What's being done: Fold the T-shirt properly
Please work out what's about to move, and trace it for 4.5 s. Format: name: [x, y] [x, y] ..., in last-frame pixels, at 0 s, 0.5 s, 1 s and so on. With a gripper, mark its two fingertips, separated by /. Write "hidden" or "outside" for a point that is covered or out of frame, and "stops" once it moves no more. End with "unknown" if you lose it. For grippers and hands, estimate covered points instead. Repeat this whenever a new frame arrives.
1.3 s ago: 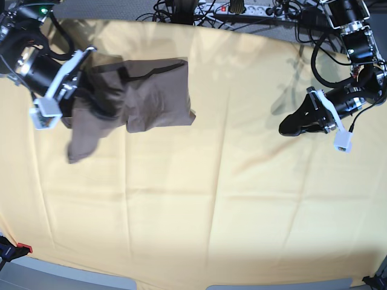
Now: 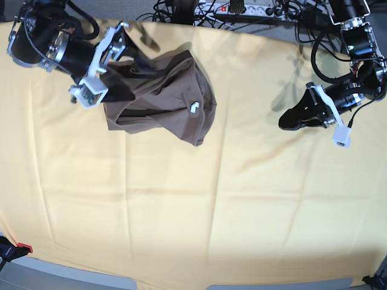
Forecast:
robot's left gripper: [285, 126]/[284, 126] [285, 126]/[284, 126] [285, 126]/[285, 126] [285, 126]/[285, 126] [285, 126]/[284, 126] [284, 124]/[284, 124] [283, 118]/[283, 118] stops
robot's right gripper: [157, 72]/[136, 98] [182, 57]/[164, 84] [178, 70]/[163, 92] [178, 77]/[160, 99] [174, 88]/[167, 97] [181, 81]/[174, 91] [175, 85]/[160, 106] [158, 89]/[144, 110] [151, 97]/[150, 98] [159, 64]/[158, 66]

